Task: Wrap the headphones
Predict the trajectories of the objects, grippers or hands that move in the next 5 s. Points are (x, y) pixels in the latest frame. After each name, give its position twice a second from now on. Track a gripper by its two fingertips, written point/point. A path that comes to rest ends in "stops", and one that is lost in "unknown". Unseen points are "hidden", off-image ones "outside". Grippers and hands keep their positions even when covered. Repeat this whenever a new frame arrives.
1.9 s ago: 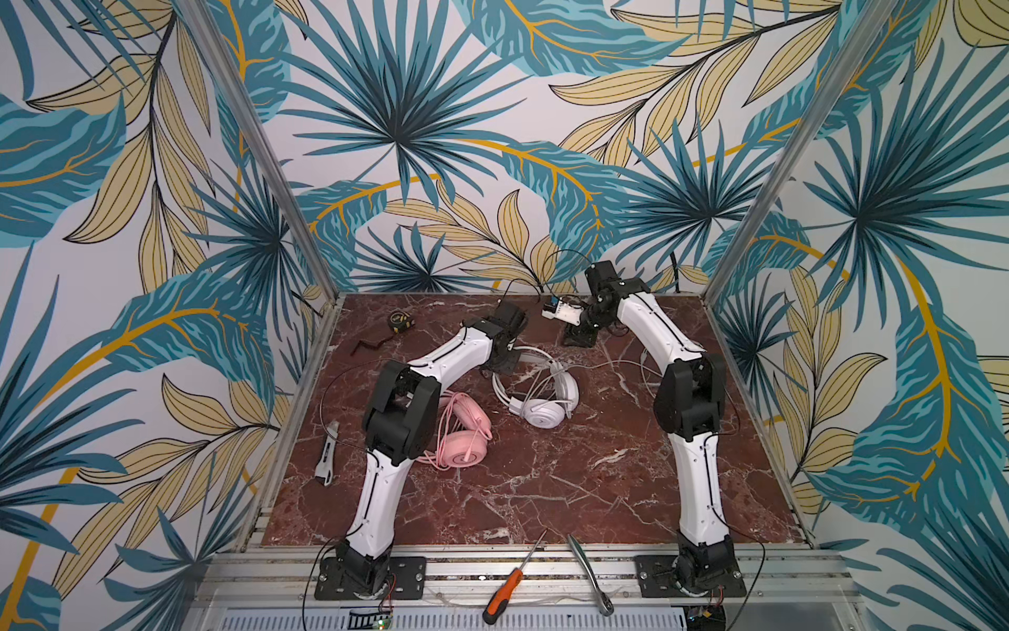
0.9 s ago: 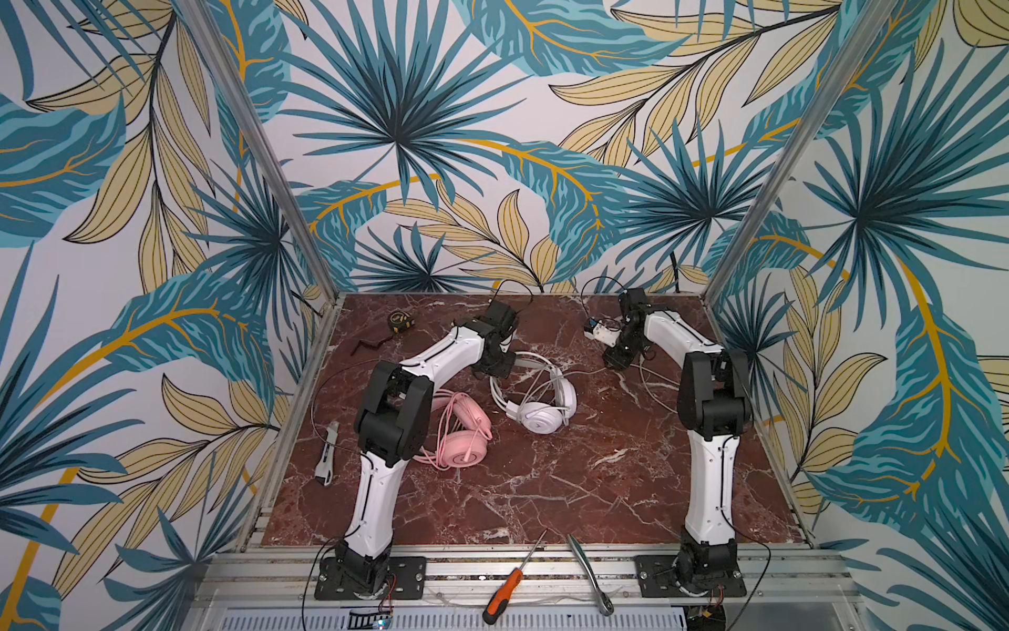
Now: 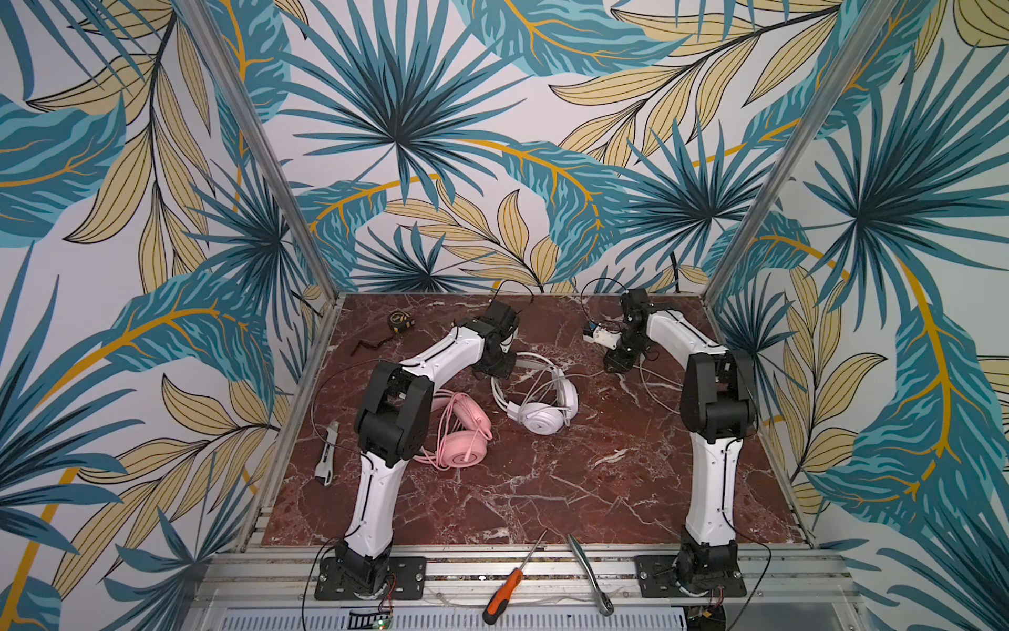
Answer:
white wired headphones: (536, 394) (537, 391) (540, 383) (540, 376) (535, 363) (525, 345) (525, 334) (522, 332) (517, 334) (512, 338) (512, 348)
left gripper: (498, 372)/(504, 377) (498, 370)/(504, 374) (499, 365)/(504, 368) (500, 361)/(505, 364) (496, 352)/(500, 356) (486, 341)/(490, 344) (485, 336)/(490, 339) (481, 336)/(486, 339) (474, 339)/(478, 343) (469, 344)/(473, 347) (472, 350)/(478, 353)
right gripper: (610, 369)/(613, 371) (615, 376)/(618, 377) (618, 385)/(621, 386) (616, 391)/(620, 393) (617, 395)/(620, 397) (618, 398)/(621, 399) (615, 402)/(618, 404) (603, 418)/(606, 420) (581, 429)/(584, 431) (557, 426)/(560, 428) (540, 408)/(543, 409)

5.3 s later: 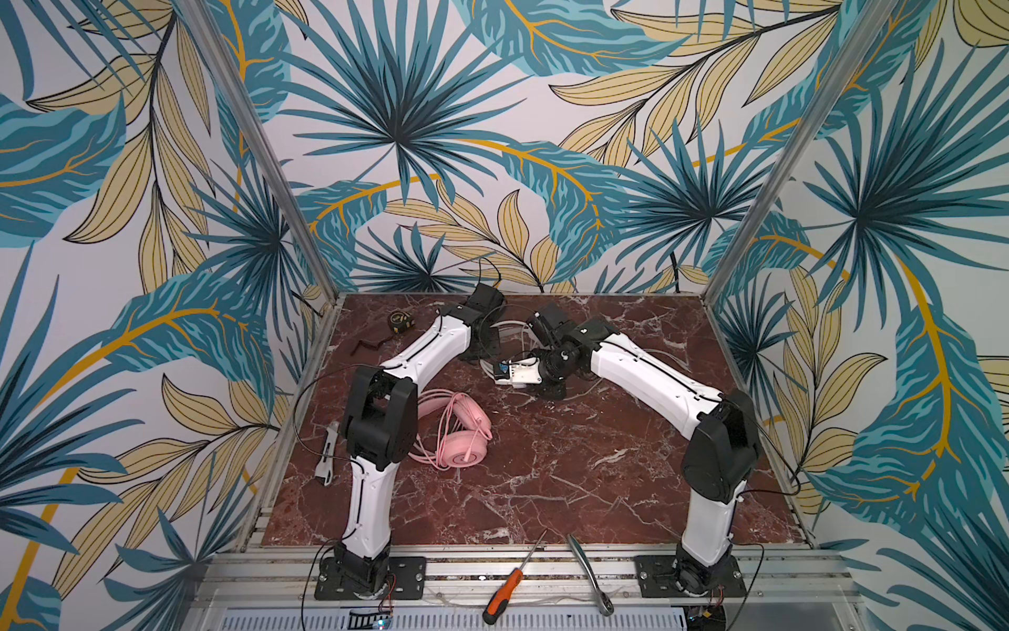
white wired headphones: (517, 358) (530, 374) (536, 380) (536, 392) (536, 400) (537, 402) (536, 404) (537, 404) (539, 400) (544, 389) (541, 373)
left gripper: (481, 355)/(487, 358) (494, 358)/(500, 361) (498, 358)/(504, 363) (500, 366)/(506, 370) (500, 371)/(506, 376) (501, 372)/(507, 377) (500, 374)/(506, 378) (501, 374)/(507, 379) (502, 370)/(508, 374) (505, 359)/(510, 364) (501, 346)/(505, 351)
right gripper: (539, 394)/(542, 396) (555, 385)/(558, 386) (561, 371)/(564, 372) (565, 362)/(568, 363) (576, 360)/(579, 361) (581, 377)/(584, 378) (596, 374)/(599, 377) (588, 379)/(591, 382) (583, 384)/(586, 388) (589, 387)/(592, 390) (590, 388)/(593, 391)

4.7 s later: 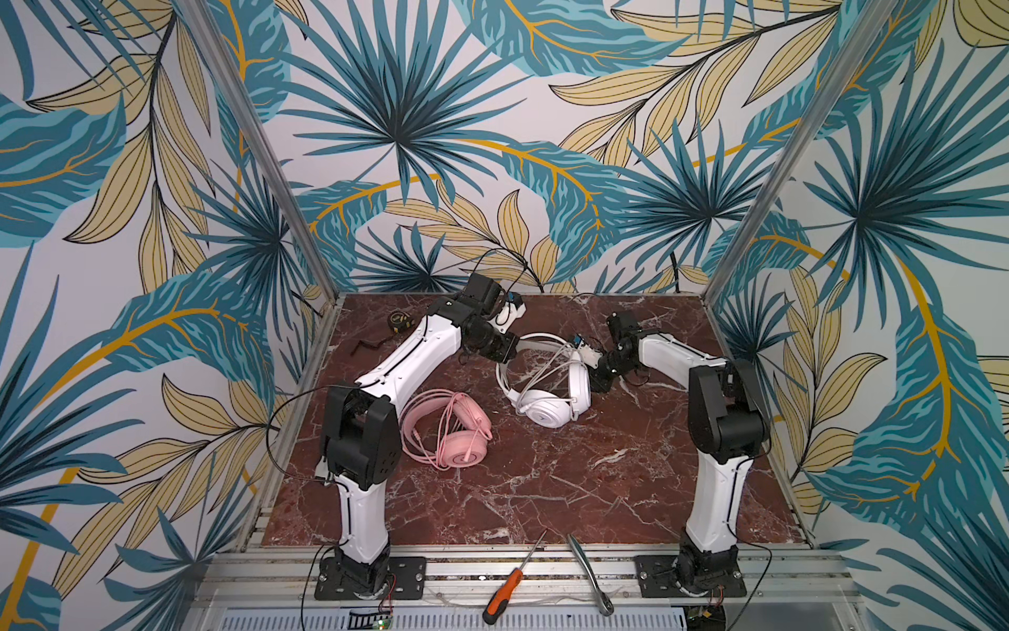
white wired headphones: (545, 385) (538, 366) (533, 357) (522, 348) (517, 344) (511, 341) stops
left gripper: (506, 355)/(511, 360) (497, 340)/(502, 345) (490, 335)/(495, 340) (477, 330)/(481, 334) (471, 329)/(476, 334) (466, 328)/(470, 333) stops
right gripper: (591, 388)/(594, 391) (590, 388)/(593, 391) (584, 393)/(588, 396) (587, 394)/(591, 398) (592, 403)/(595, 406) (596, 411)/(599, 415) (599, 421)/(602, 424) (602, 422)/(605, 423) (605, 423)/(612, 422) (606, 430)/(617, 429) (603, 440)/(615, 445)

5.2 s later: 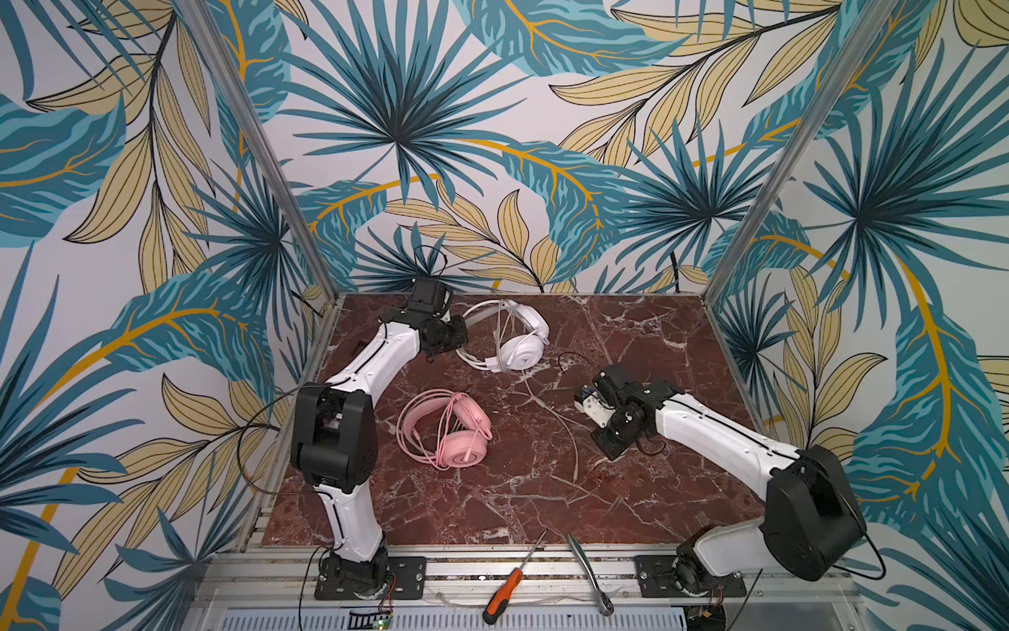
white wired headphones: (504, 338) (514, 341) (528, 358) (544, 373) (550, 385) (555, 395) (568, 398) stops
left gripper: (462, 333)/(467, 338) (471, 338)/(476, 342) (487, 353)/(492, 358) (502, 365)/(508, 368) (506, 376)/(512, 379) (509, 386)/(516, 389) (521, 388)/(529, 391) (518, 379)/(531, 383) (514, 370)/(534, 374) (489, 375)/(512, 376) (430, 402)/(451, 392)
right gripper: (598, 446)/(609, 457) (598, 451)/(609, 461) (575, 424)/(579, 429) (583, 364)/(585, 367) (587, 339)/(588, 342) (581, 341)/(582, 344) (584, 353)/(586, 358) (589, 349)/(591, 357) (593, 345)/(596, 357) (586, 352)/(591, 366) (562, 377)/(571, 388)

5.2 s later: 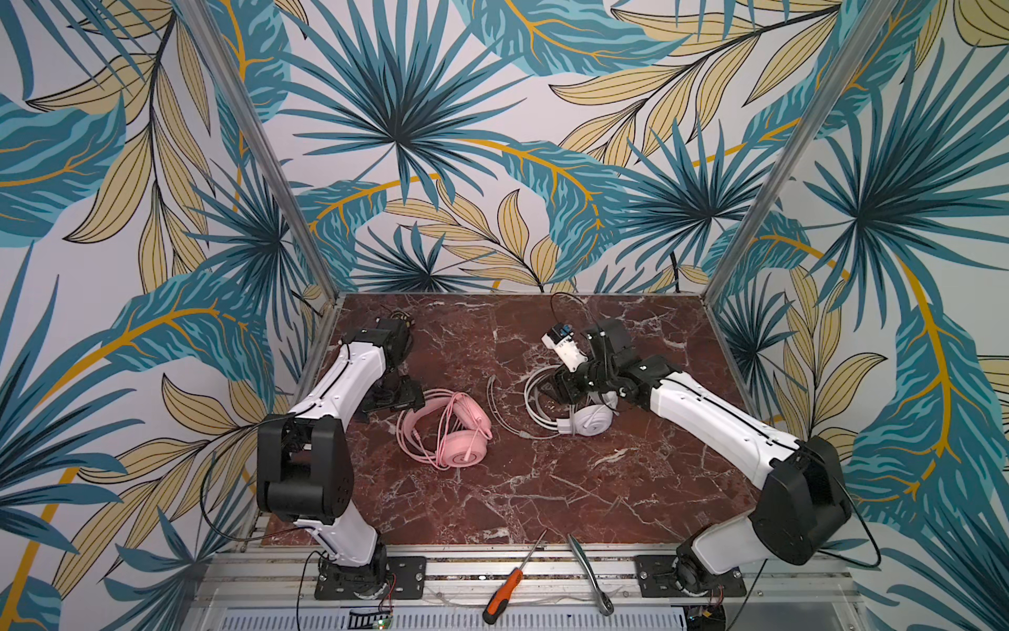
pink wired headphones: (448, 429) (444, 429) (437, 428) (427, 424) (420, 422) (435, 416) (453, 406) (468, 398) stops
left gripper: (402, 415)/(423, 399) (399, 421)/(414, 411) (396, 420)/(400, 415) (387, 420)/(391, 415) (381, 419)/(386, 414) (397, 408)/(403, 404) (416, 395)/(422, 392) (429, 386)/(439, 383) (424, 390)/(446, 383) (424, 371)/(452, 363) (408, 380)/(434, 372)
right gripper: (550, 388)/(561, 399) (508, 416)/(520, 427) (500, 426)/(511, 435) (491, 424)/(503, 435) (486, 421)/(499, 432) (524, 396)/(535, 403) (552, 387)/(563, 391) (571, 385)/(583, 390) (576, 388)/(594, 392) (573, 372)/(594, 379) (605, 378)/(621, 390)

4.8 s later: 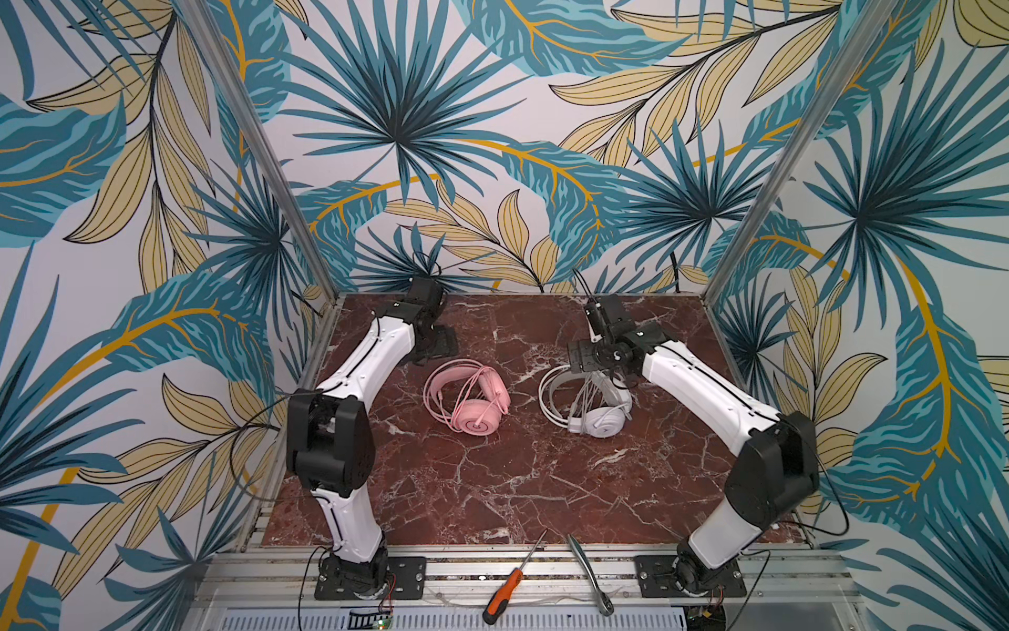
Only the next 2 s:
left gripper: (426, 358)/(456, 350) (388, 405)/(410, 396) (393, 404)/(413, 394) stops
right gripper: (571, 361)/(593, 369) (643, 398)/(653, 413) stops

